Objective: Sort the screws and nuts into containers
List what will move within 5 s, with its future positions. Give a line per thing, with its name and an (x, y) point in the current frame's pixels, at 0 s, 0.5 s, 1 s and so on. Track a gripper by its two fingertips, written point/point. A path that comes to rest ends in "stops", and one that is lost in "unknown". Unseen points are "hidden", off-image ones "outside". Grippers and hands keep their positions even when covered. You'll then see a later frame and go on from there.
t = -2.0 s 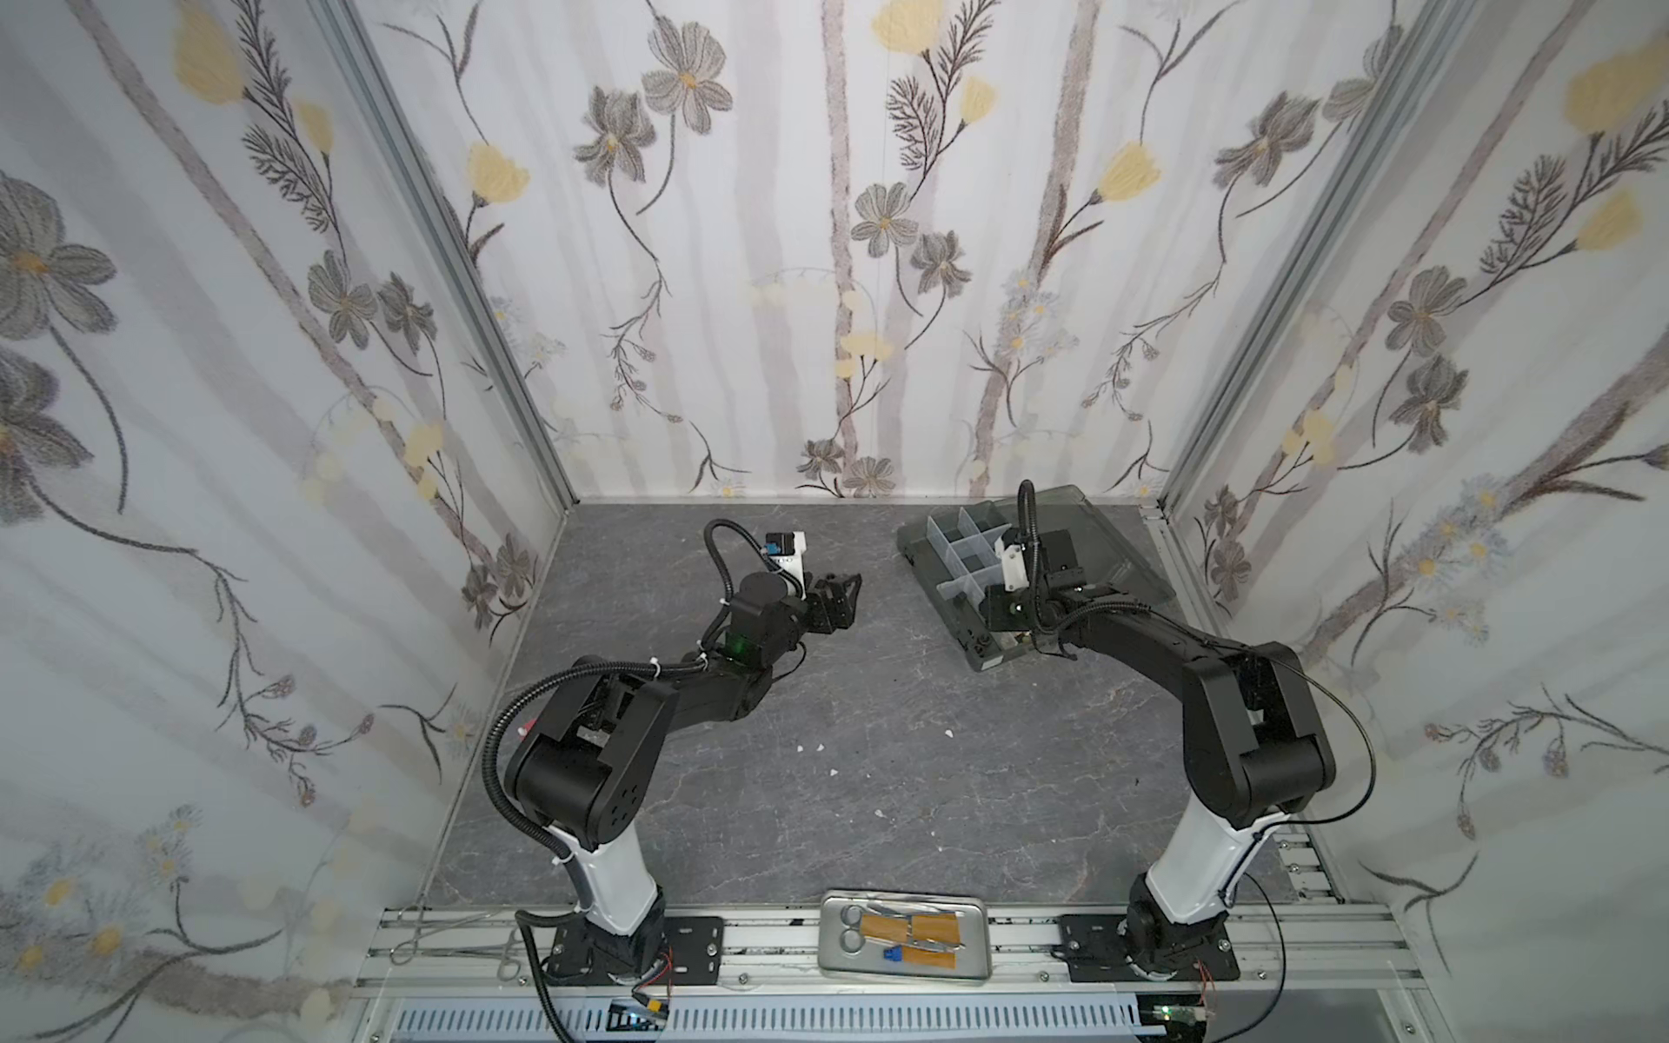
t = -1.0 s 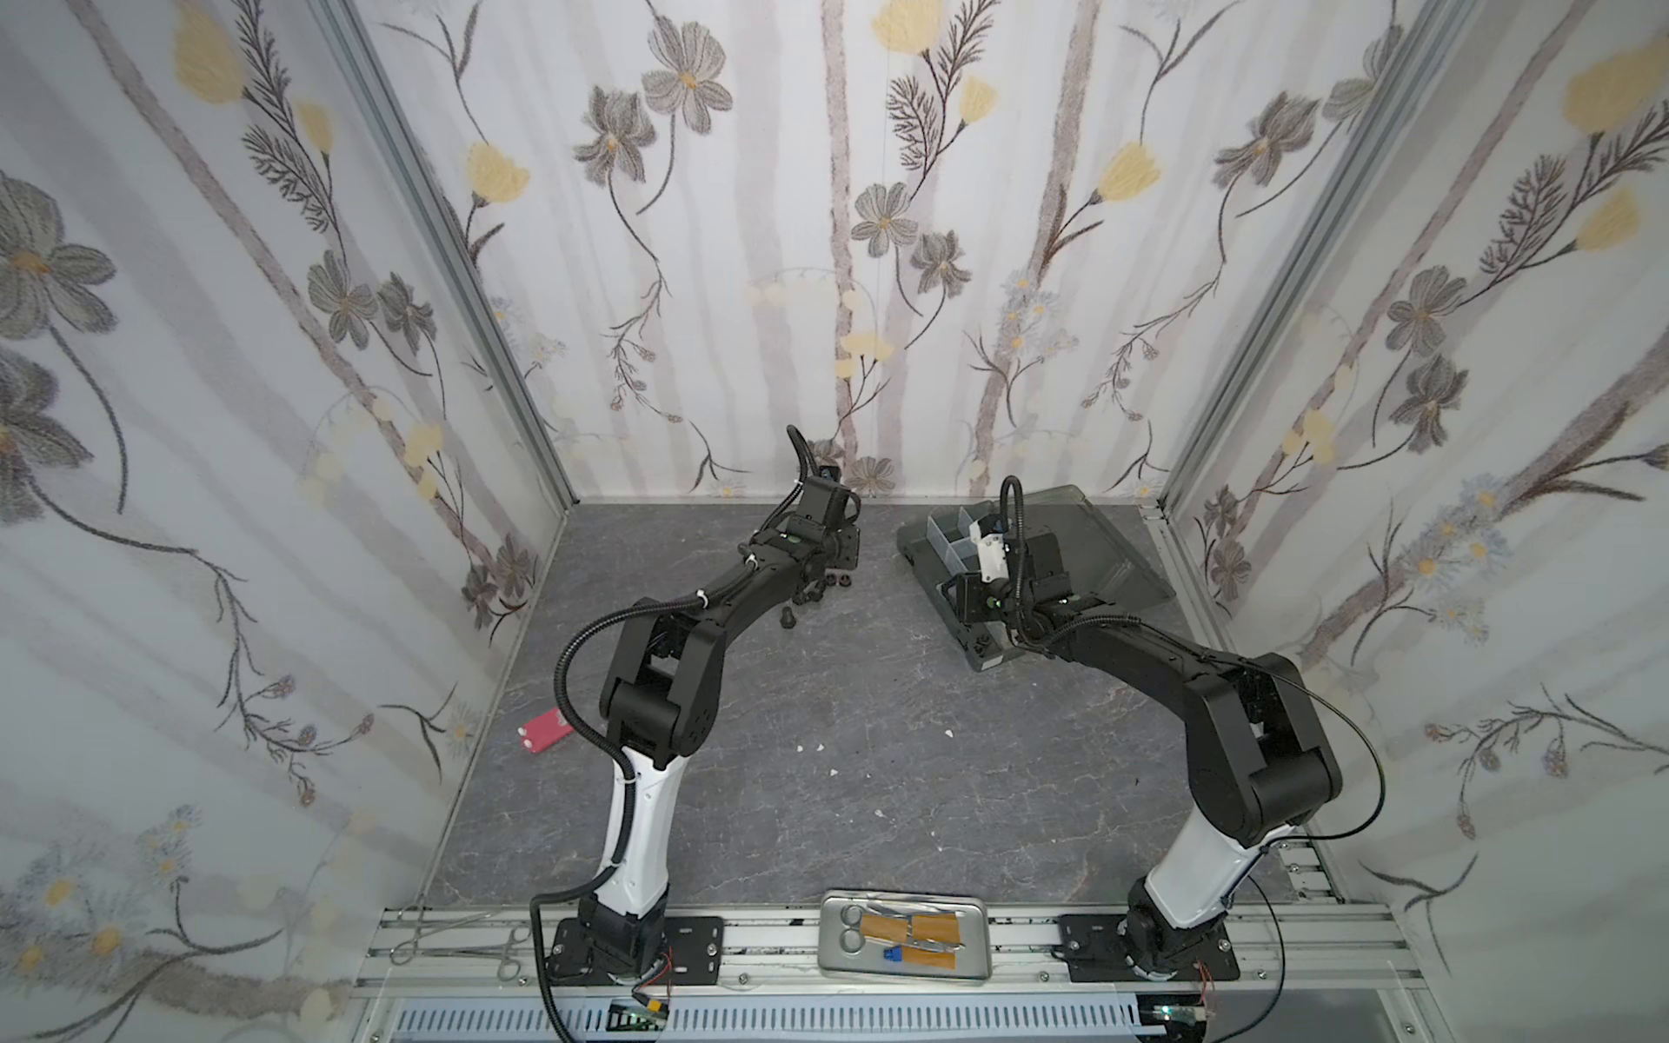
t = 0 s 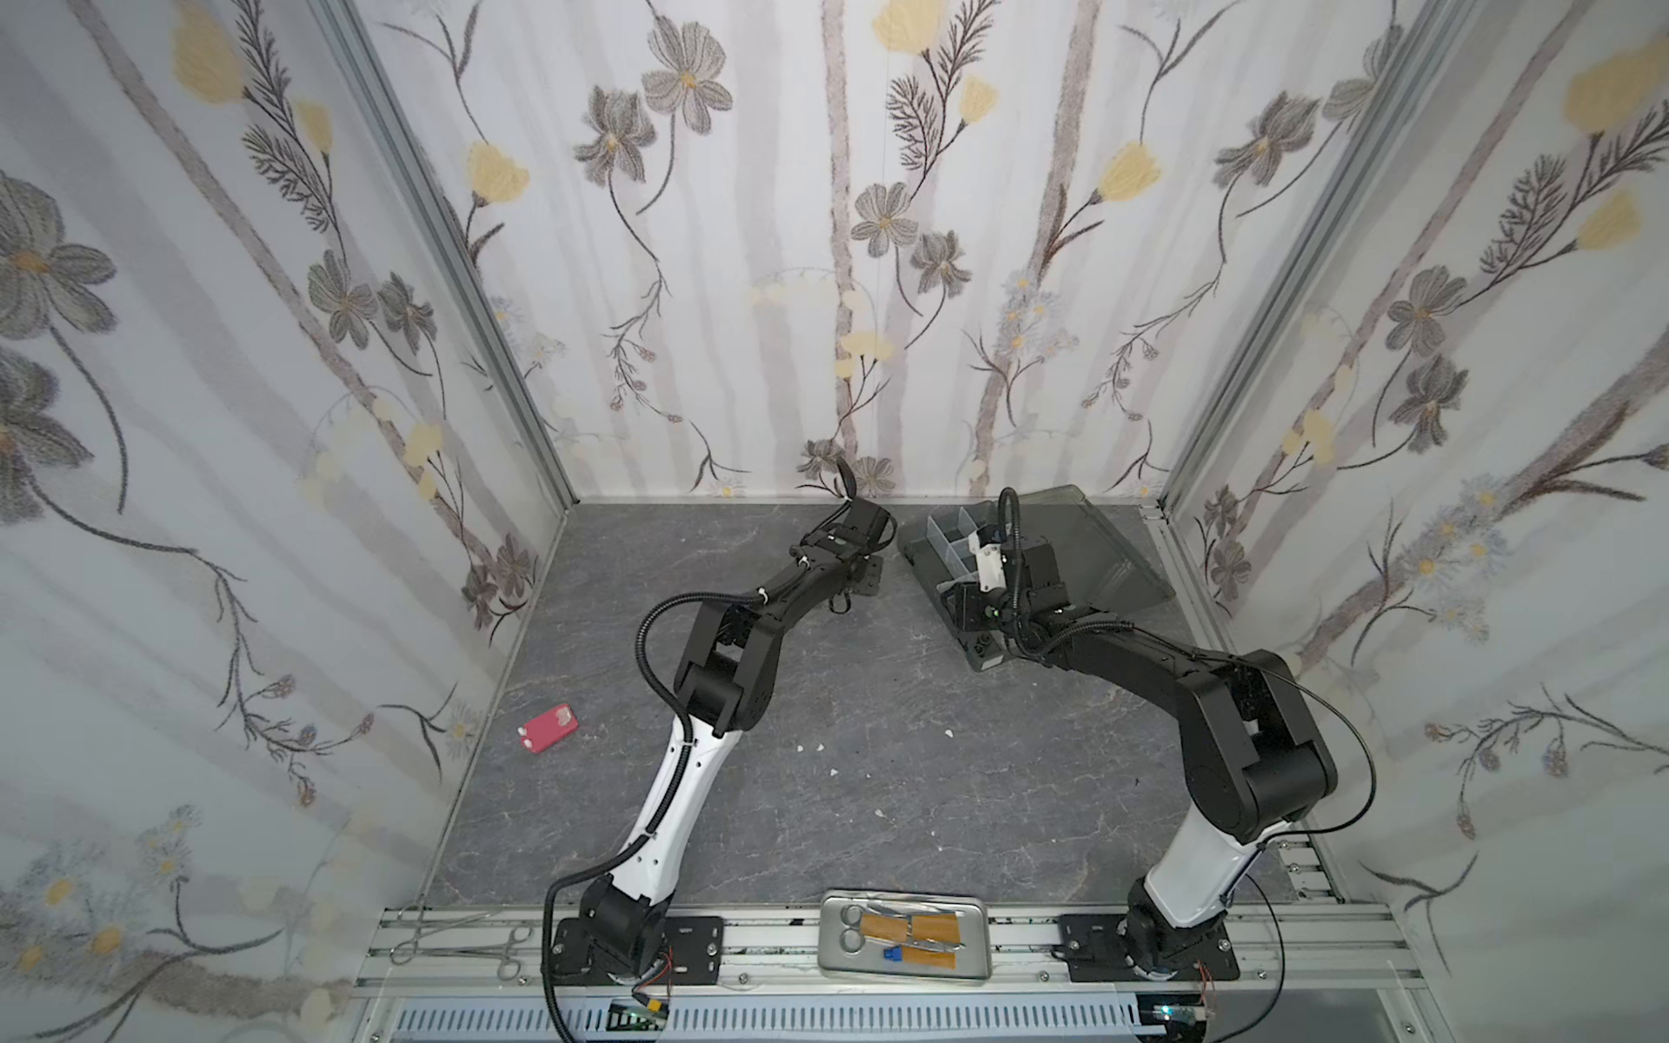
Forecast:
robot's left gripper: (846, 576)/(869, 580) (847, 588)/(858, 590) (850, 589)/(860, 591) (919, 582)/(929, 586) (968, 595)/(988, 607) (876, 554)/(908, 563) (814, 570)/(844, 576) (827, 581)/(848, 585) (836, 587)/(846, 589) (869, 582)/(878, 584) (975, 593)/(985, 598)
robot's right gripper: (943, 598)/(966, 597) (943, 597)/(966, 596) (944, 593)/(968, 592) (999, 576)/(1027, 579) (1028, 572)/(1058, 579) (989, 570)/(1018, 572) (945, 575)/(973, 570) (943, 572)/(972, 567) (941, 573)/(971, 568) (970, 573)/(1003, 570) (1014, 574)/(1052, 576)

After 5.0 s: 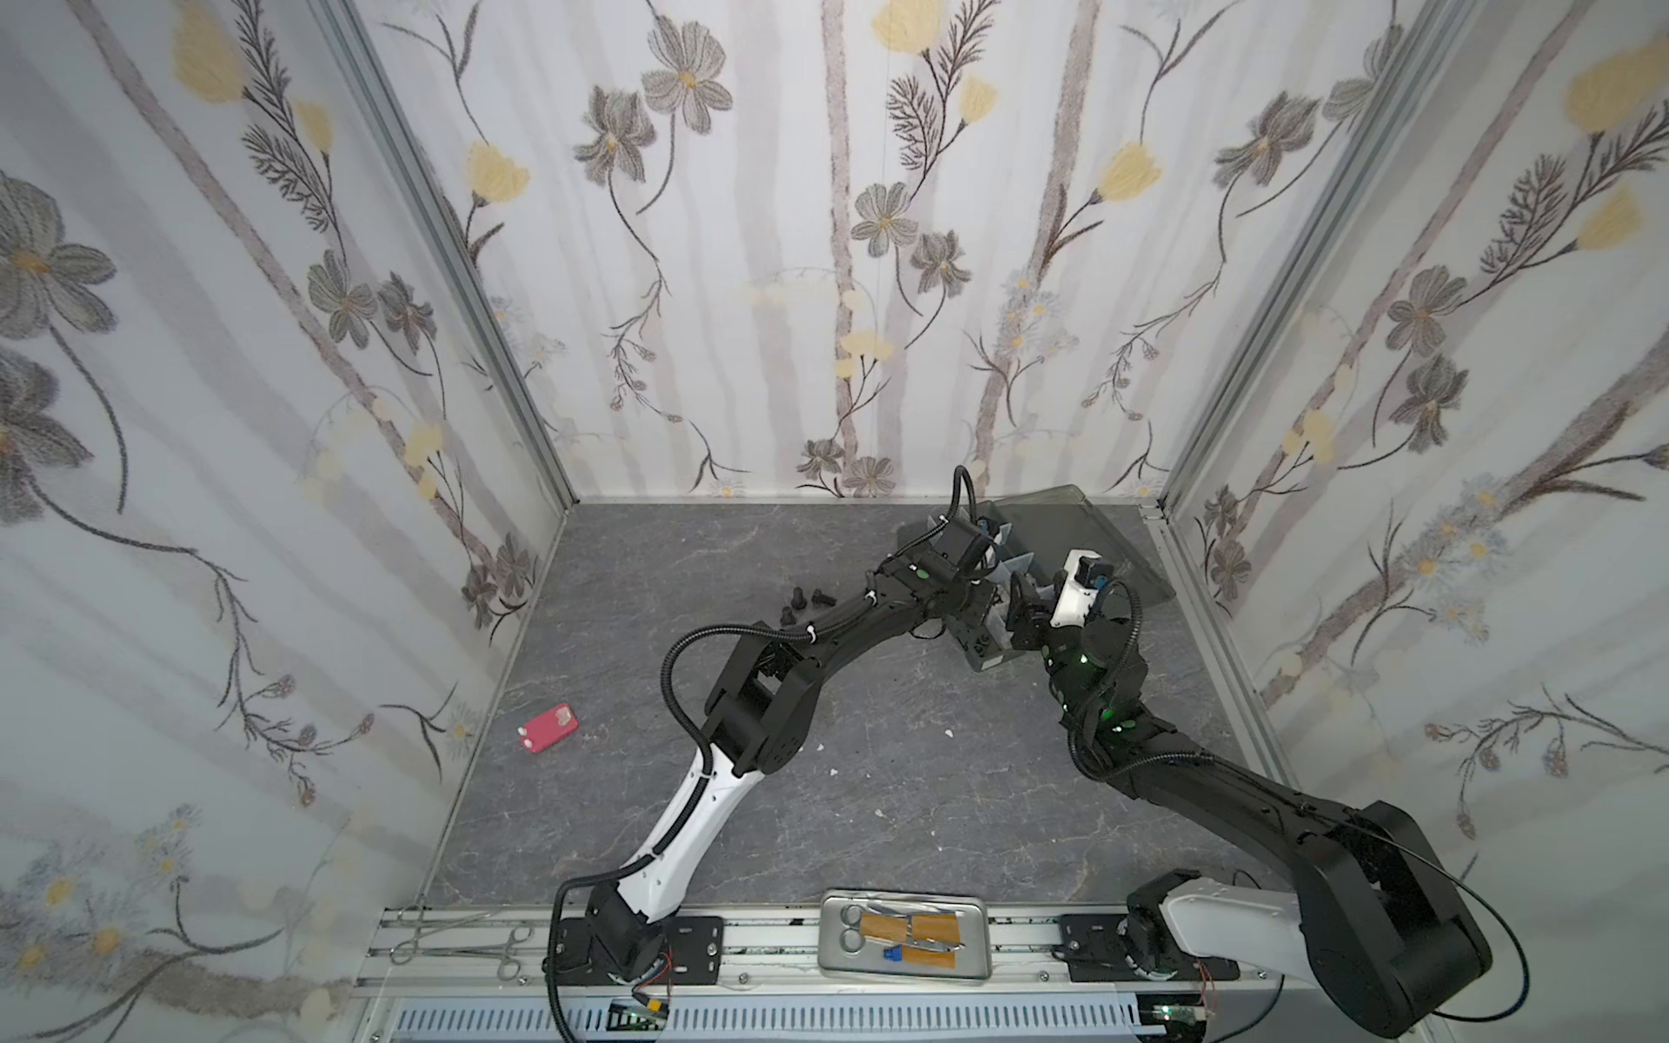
robot's left gripper: (975, 593)/(985, 598) (932, 577)/(958, 588) (818, 579)/(847, 582) (781, 578)/(819, 579) (760, 587)/(799, 585) (767, 590)/(806, 587) (770, 590)/(808, 587) (771, 586)/(810, 583) (773, 588)/(812, 585) (768, 592)/(810, 590) (774, 607)/(812, 605)
robot's right gripper: (1014, 574)/(1052, 576) (1015, 574)/(1053, 577) (945, 585)/(980, 575) (859, 581)/(888, 567) (810, 590)/(833, 578) (809, 593)/(821, 588) (818, 593)/(827, 589) (861, 563)/(871, 561) (909, 540)/(919, 539) (909, 532)/(929, 531) (916, 563)/(941, 560)

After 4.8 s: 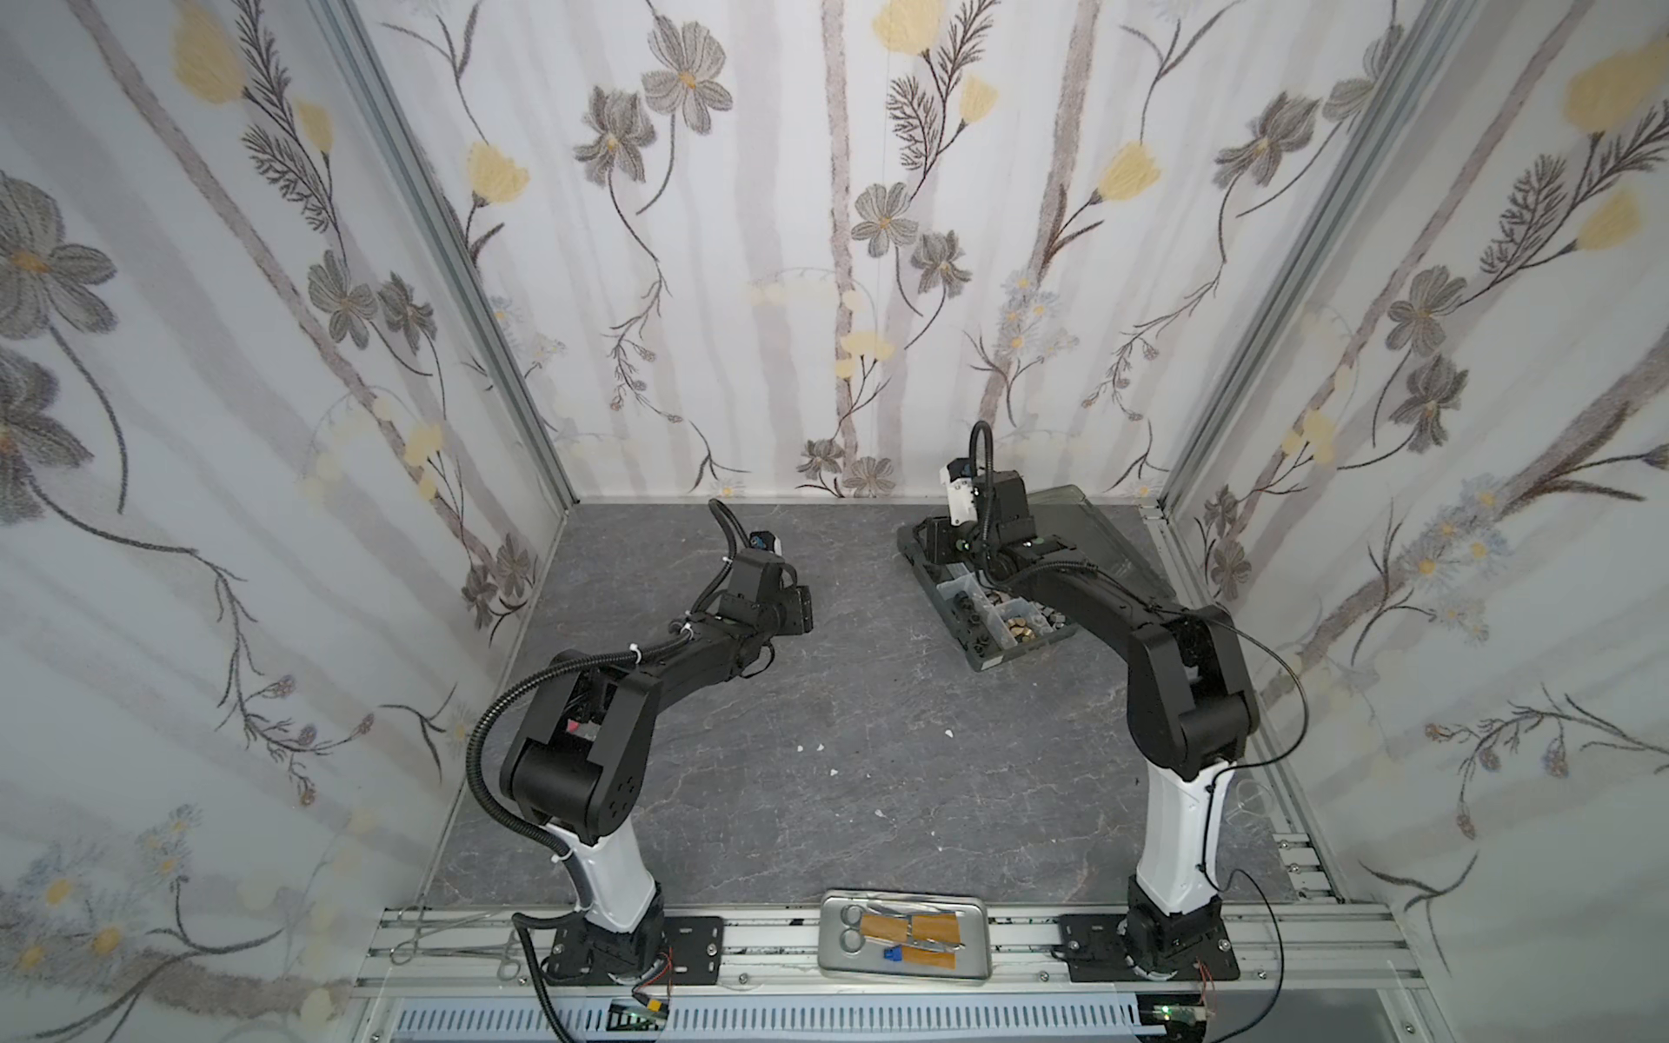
robot's left gripper: (770, 603)/(810, 600) (778, 610)/(813, 608) (779, 621)/(800, 621) (784, 617)/(794, 617) (788, 612)/(798, 613) (829, 580)/(839, 581) (930, 547)/(940, 549) (928, 549)/(952, 554) (907, 528)/(934, 534) (758, 556)/(810, 554) (748, 580)/(806, 577)
robot's right gripper: (915, 531)/(938, 529) (920, 588)/(946, 582) (911, 571)/(937, 564) (909, 577)/(935, 571) (909, 580)/(935, 574) (929, 581)/(958, 575) (978, 579)/(1012, 579) (999, 577)/(1034, 579) (993, 574)/(1028, 576) (917, 604)/(958, 586) (901, 598)/(944, 576)

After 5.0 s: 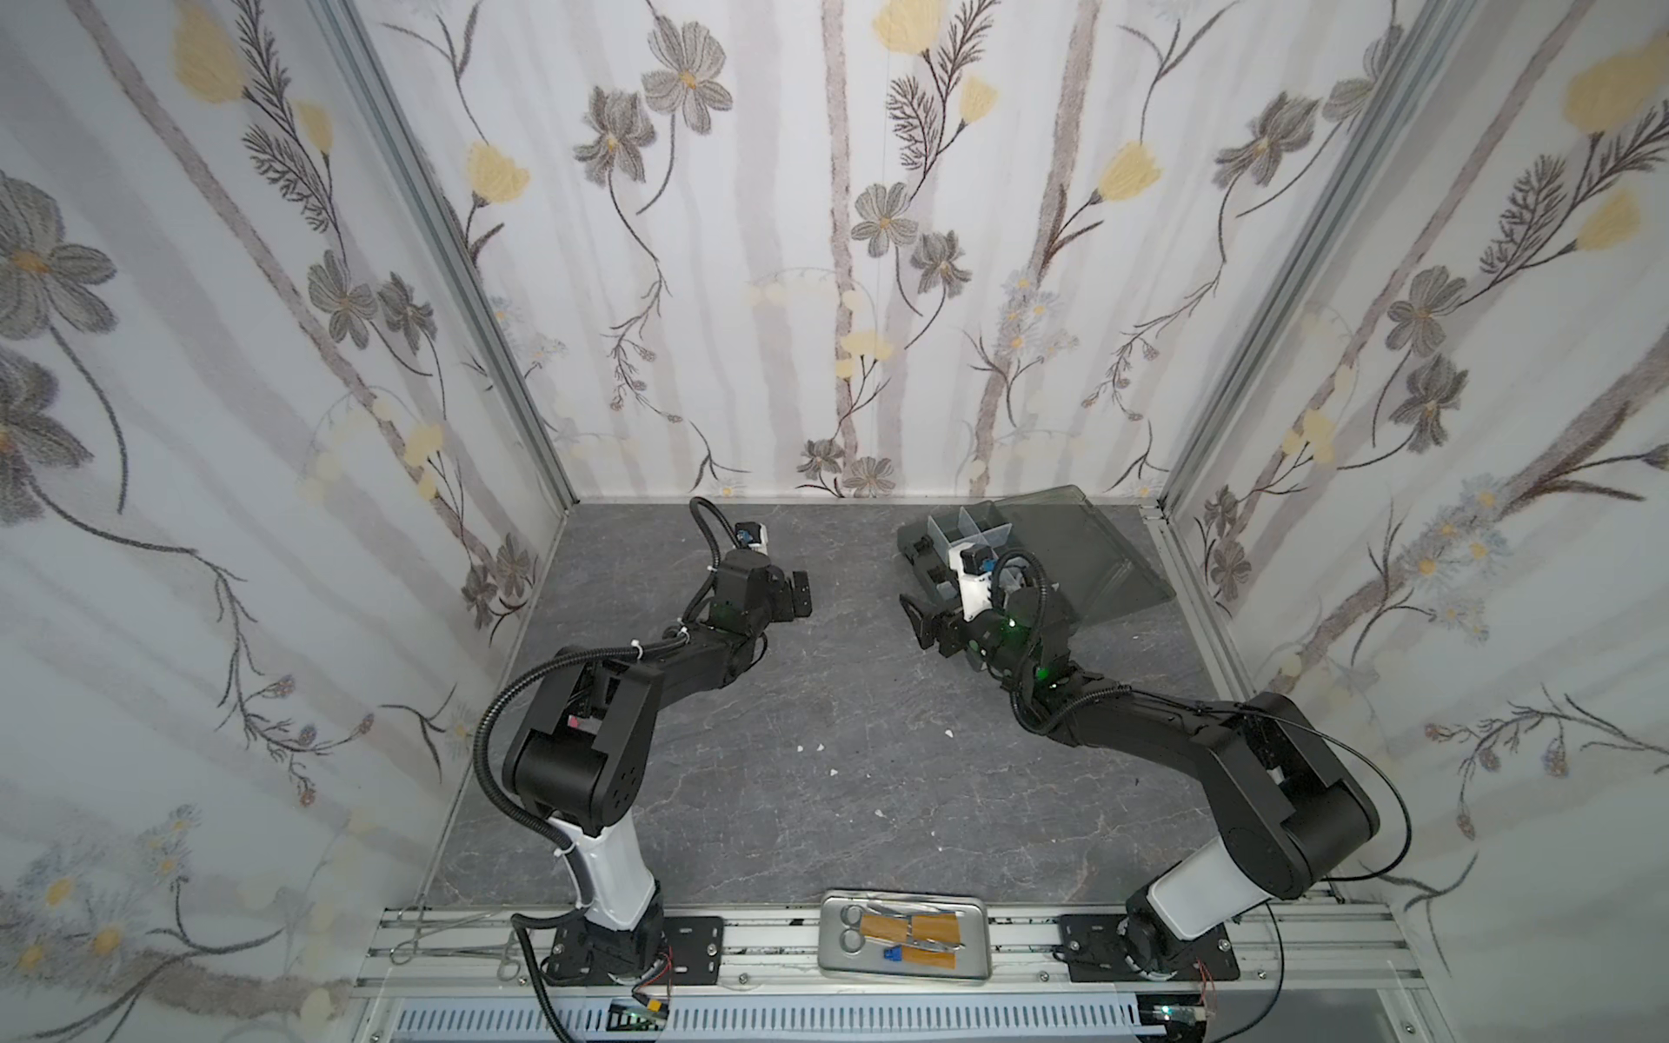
robot's left gripper: (748, 580)/(806, 577) (785, 578)/(828, 578) (795, 591)/(813, 592) (799, 593)/(807, 593) (809, 566)/(817, 566) (933, 503)/(940, 504) (938, 545)/(950, 547) (915, 519)/(945, 526) (714, 565)/(785, 567) (574, 681)/(644, 653) (589, 643)/(659, 619)
robot's right gripper: (901, 598)/(944, 576) (898, 595)/(940, 573) (892, 599)/(934, 577) (893, 600)/(934, 577) (937, 600)/(986, 583) (1027, 578)/(1080, 583) (1044, 580)/(1095, 590) (1041, 578)/(1091, 587) (1074, 579)/(1146, 595) (1089, 651)/(1161, 665) (1097, 642)/(1169, 660)

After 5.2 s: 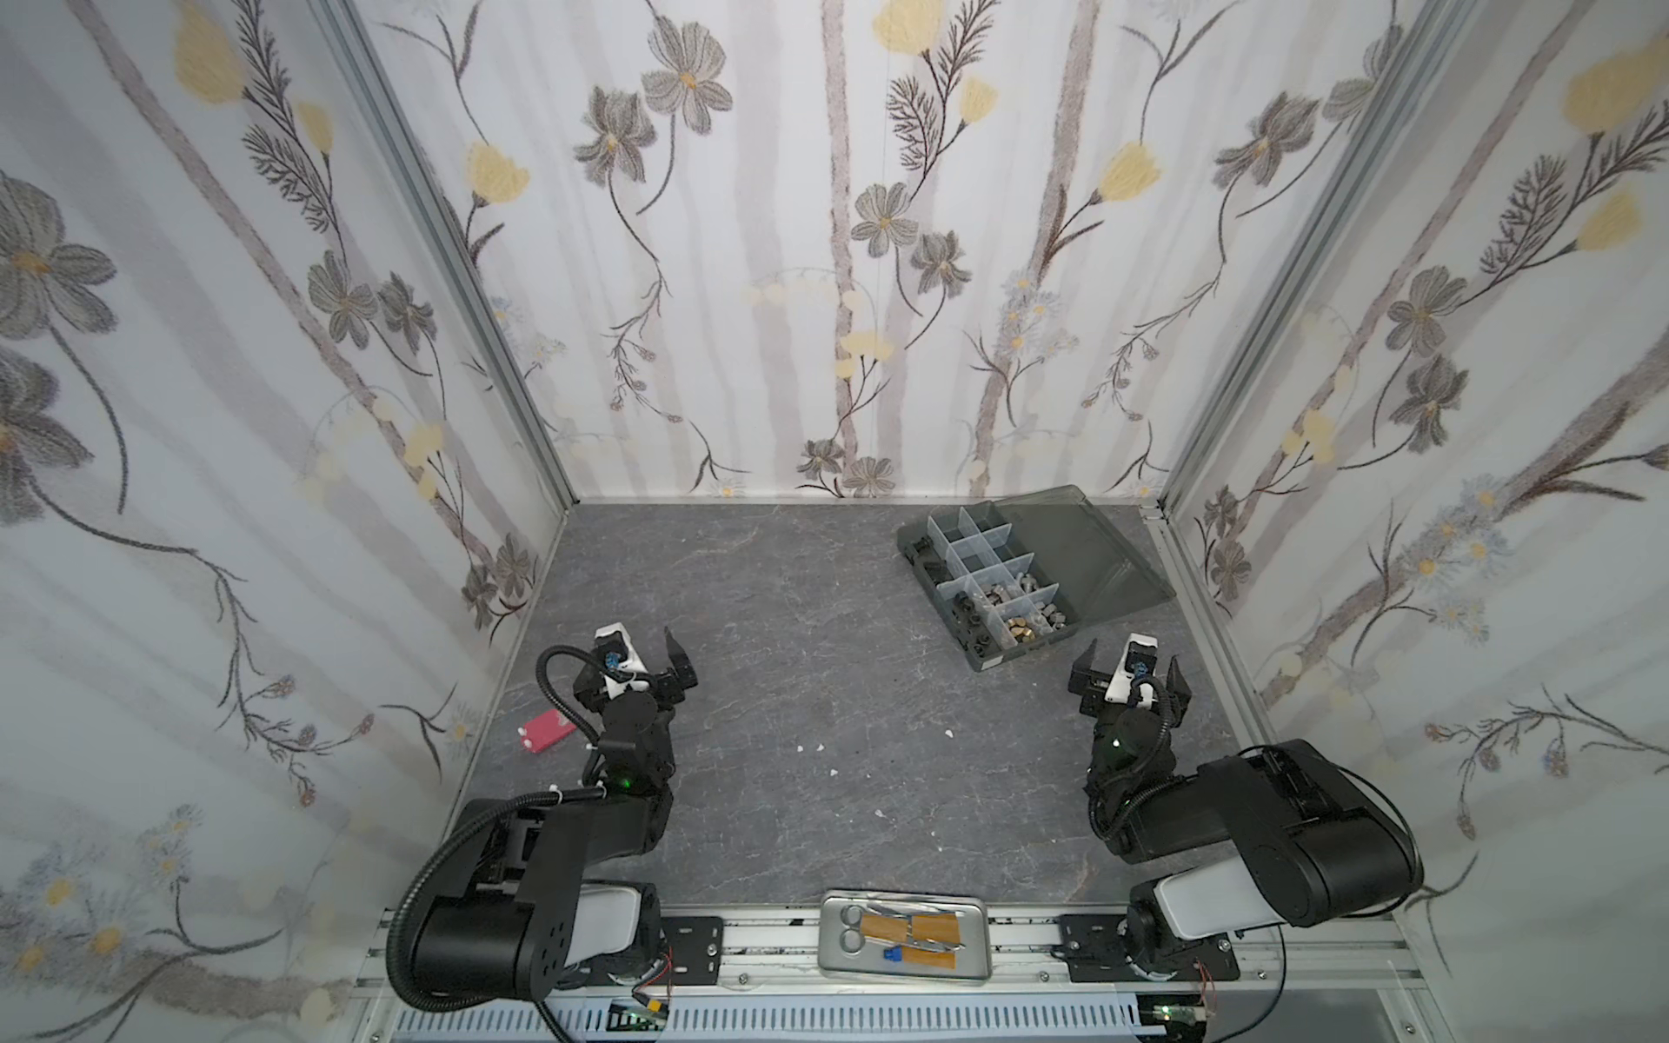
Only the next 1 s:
robot's left gripper: (596, 653)/(664, 632) (628, 662)/(695, 653) (636, 631)/(700, 624)

